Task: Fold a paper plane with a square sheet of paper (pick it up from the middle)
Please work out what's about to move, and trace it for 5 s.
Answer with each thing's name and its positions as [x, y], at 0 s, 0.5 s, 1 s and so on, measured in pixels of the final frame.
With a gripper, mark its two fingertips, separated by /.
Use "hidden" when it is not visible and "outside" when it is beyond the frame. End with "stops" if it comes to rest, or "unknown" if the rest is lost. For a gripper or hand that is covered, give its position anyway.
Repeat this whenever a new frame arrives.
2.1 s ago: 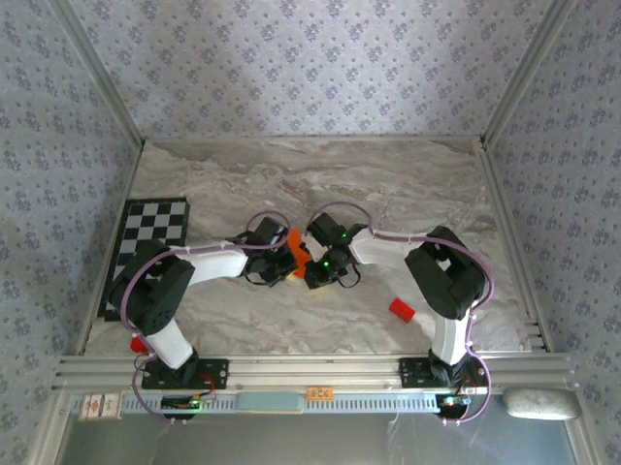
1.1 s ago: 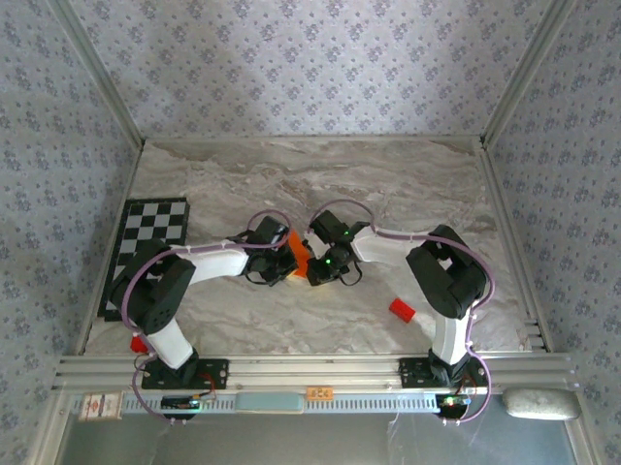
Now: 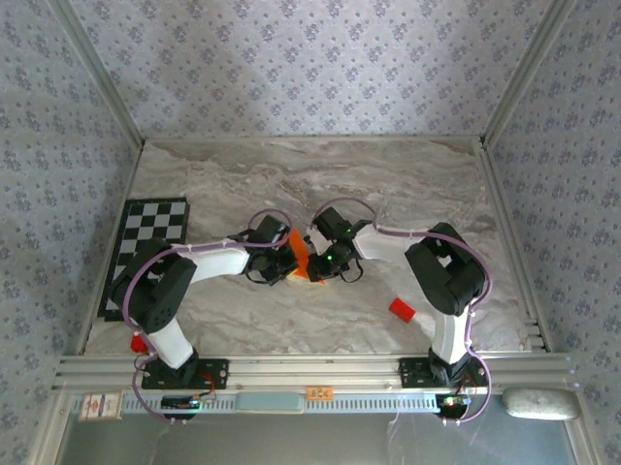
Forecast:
orange folded paper: [291, 253] [291, 253] [291, 253] [288, 254] [286, 255] [288, 251] [290, 245] [292, 242] stops
robot's left gripper: [293, 271]/[293, 271] [292, 268]/[292, 268] [300, 268]/[300, 268] [300, 271]/[300, 271] [275, 269]/[276, 268] [273, 259]/[275, 257] [289, 258]/[291, 257] [288, 258]/[288, 258] [289, 253]/[289, 253] stops
robot's right gripper: [312, 278]/[314, 277] [312, 278]/[315, 277] [313, 278]/[315, 278] [313, 278]/[315, 278] [312, 277]/[314, 277] [310, 275]/[313, 275] [306, 269]/[309, 269] [306, 262]/[308, 262] [296, 261]/[297, 261] [299, 265]/[299, 265] [306, 271]/[306, 271]

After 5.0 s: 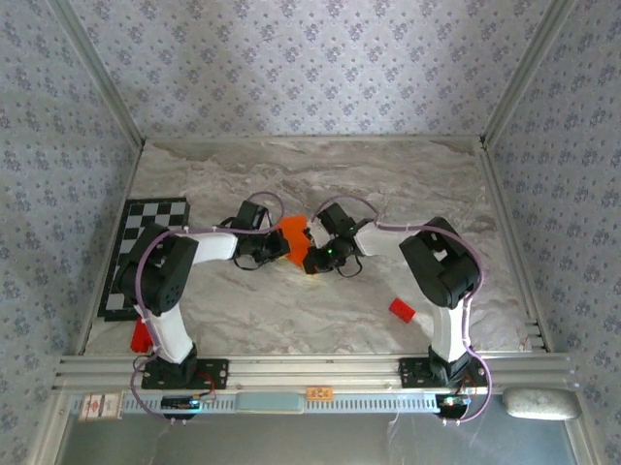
orange folded paper: [293, 240] [293, 240] [293, 240] [297, 244] [302, 250] [308, 256] stops
robot's left gripper: [288, 252]/[288, 252] [289, 251]/[290, 250] [257, 228]/[270, 216] [240, 246]/[258, 228] [255, 250]/[274, 231] [276, 265]/[295, 243] [288, 265]/[298, 254] [292, 268]/[298, 260] [294, 269]/[299, 263] [301, 264]/[304, 260] [302, 264]/[302, 263]
robot's right gripper: [306, 271]/[306, 271] [313, 264]/[316, 264] [296, 251]/[303, 250] [297, 260]/[304, 258] [311, 265]/[320, 262] [315, 261]/[324, 261] [322, 263]/[328, 263] [323, 262]/[329, 263] [323, 262]/[329, 263] [322, 262]/[328, 263] [319, 258]/[328, 258]

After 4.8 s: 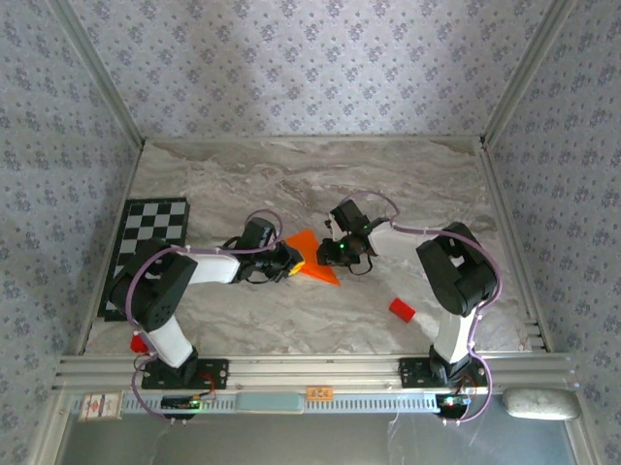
orange folded paper: [310, 256] [306, 254] [305, 252] [304, 252] [301, 254] [295, 258] stops
robot's left gripper: [301, 265]/[303, 262] [299, 261]/[299, 261] [299, 256]/[299, 256] [299, 256]/[299, 256] [298, 258]/[298, 258] [276, 245]/[283, 235] [282, 264]/[285, 260] [287, 266]/[289, 263] [286, 268]/[288, 266] stops
robot's right gripper: [321, 261]/[327, 261] [319, 254]/[337, 250] [315, 275]/[327, 262] [310, 269]/[318, 258] [312, 267]/[315, 262] [311, 268]/[312, 267] [311, 270]/[312, 269] [309, 269]/[310, 268] stops

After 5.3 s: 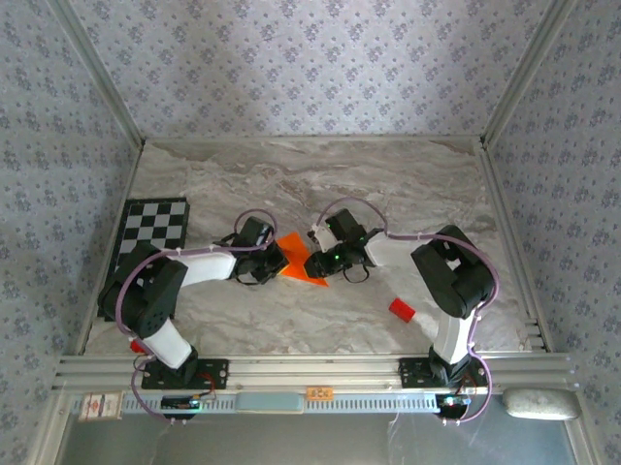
robot's left gripper: [285, 266]/[286, 265] [286, 266]/[286, 265] [285, 263]/[289, 259] [292, 262]/[300, 254] stops
robot's right gripper: [306, 272]/[311, 270] [308, 275]/[310, 275] [310, 273]/[312, 273] [310, 273]/[312, 273] [310, 272]/[313, 272] [311, 270]/[317, 269] [312, 272]/[318, 271] [315, 273]/[318, 272] [316, 273]/[320, 272] stops

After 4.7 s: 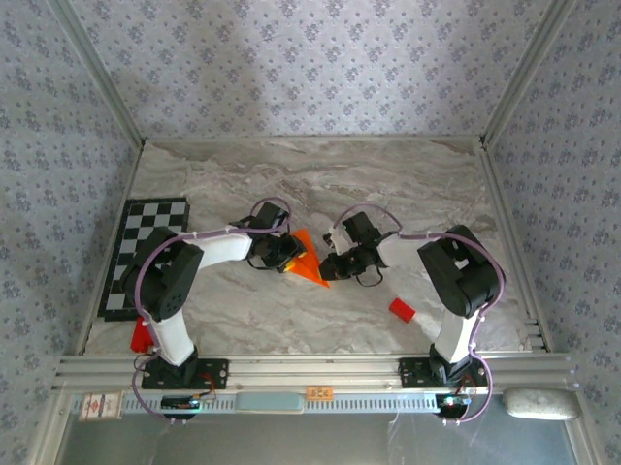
robot's left gripper: [293, 266]/[303, 257] [293, 266]/[303, 257] [293, 259]/[304, 250] [304, 258]/[307, 256] [312, 257]/[313, 256] stops

